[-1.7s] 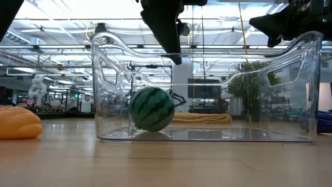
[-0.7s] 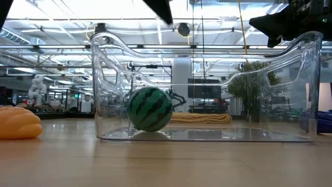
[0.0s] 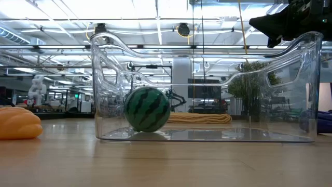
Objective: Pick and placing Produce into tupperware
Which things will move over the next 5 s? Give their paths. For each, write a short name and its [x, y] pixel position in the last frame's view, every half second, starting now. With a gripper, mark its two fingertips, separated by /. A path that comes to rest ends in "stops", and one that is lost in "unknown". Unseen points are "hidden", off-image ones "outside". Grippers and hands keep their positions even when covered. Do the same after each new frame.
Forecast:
robot's left gripper: outside outside outside outside [114, 2]/[114, 2] [101, 11]/[101, 11] [97, 35]/[97, 35] [95, 40]/[95, 40] [95, 43]/[94, 42] [94, 52]/[94, 52] [94, 53]/[94, 53]
robot's right gripper: [250, 22]/[250, 22] [250, 22]/[250, 22] [250, 22]/[250, 22] [250, 22]/[250, 22] [250, 23]/[250, 23] [250, 23]/[250, 23] [249, 25]/[249, 25] [249, 28]/[249, 28] [249, 28]/[248, 31] [249, 27]/[245, 36] [249, 26]/[245, 32]

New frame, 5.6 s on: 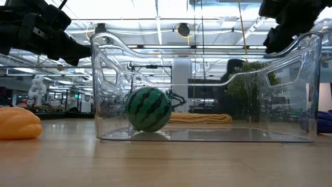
robot's right gripper: [273, 47]/[268, 54] [295, 54]/[291, 64] [302, 63]/[298, 72] [300, 68]/[295, 74] [304, 68]/[297, 75] [317, 62]/[300, 68] [321, 70]/[308, 77] [301, 71]/[298, 80] [307, 79]/[312, 88] [311, 82]/[318, 90] [320, 94]/[326, 101]

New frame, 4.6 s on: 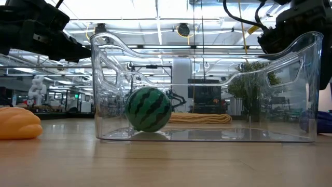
purple toy eggplant: [321, 122] [321, 122] [321, 122] [321, 122] [322, 122] [322, 113] [315, 97] [303, 82] [290, 67] [276, 52] [260, 33]
robot's right gripper: [310, 83]/[317, 91] [326, 100]/outside [318, 110]/[327, 117] [317, 127]/[328, 134] [320, 132]/[329, 138] [311, 118]/[317, 125] [298, 103]/[302, 108] [291, 85]/[294, 91] [289, 81]/[292, 87] [274, 49]/[274, 57] [254, 25]/[254, 34]

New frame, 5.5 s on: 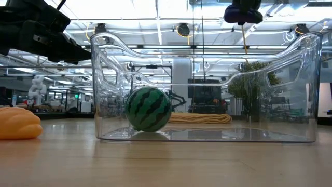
purple toy eggplant: [243, 15] [242, 9] [241, 3] [232, 2] [215, 2] [211, 7] [219, 12] [221, 20] [219, 29] [215, 36] [211, 41]
robot's right gripper: [243, 15]/[241, 23] outside/[242, 9] outside/[242, 9] outside/[229, 4] outside/[210, 7] [215, 5]/[209, 13] [220, 9]/[214, 16] [219, 24]/[214, 30] [223, 15]/[215, 23] [212, 16]/[205, 25] [209, 39]/[203, 47]

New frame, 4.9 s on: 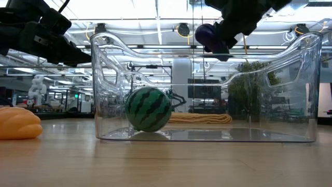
purple toy eggplant: [212, 42] [212, 55] [216, 80] [212, 86] [211, 87] [214, 93] [218, 103] [209, 97] [209, 97] [210, 106] [210, 97]
green toy watermelon: [148, 110] [148, 110] [148, 110] [148, 110] [148, 110] [148, 110] [148, 110] [151, 109] [152, 109] [158, 110] [169, 110]
clear plastic bin: [206, 92] [206, 92] [206, 92] [206, 92] [206, 92] [206, 92] [207, 92] [205, 94] [208, 94] [213, 94] [213, 94]
robot's right gripper: [211, 41]/[205, 49] [210, 58]/[206, 66] [216, 83]/[212, 89] [211, 92]/[208, 97] [210, 90]/[206, 95] [211, 93]/[208, 98] [216, 108]/[213, 112] [207, 101]/[205, 105] [204, 97]/[201, 100] [209, 114]/[206, 116] [209, 101]/[206, 101]

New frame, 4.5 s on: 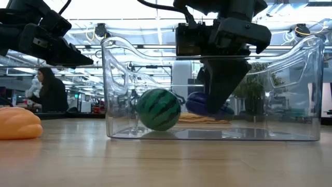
purple toy eggplant: [210, 106] [210, 97] [209, 89] [218, 90] [220, 98] [220, 101] [219, 101] [219, 102] [221, 106] [222, 109] [223, 111]
green toy watermelon: [158, 110] [169, 110] [163, 110] [154, 110] [158, 110] [158, 110] [157, 110] [158, 110] [159, 110] [162, 110] [164, 109]
robot's right gripper: [209, 114]/[206, 116] [209, 101]/[206, 101] [204, 92]/[203, 94] [216, 98]/[215, 100] [217, 107]/[215, 108] [214, 108]/[212, 107] [213, 108]/[211, 107] [216, 109]/[214, 110] [217, 117]/[215, 117] stops

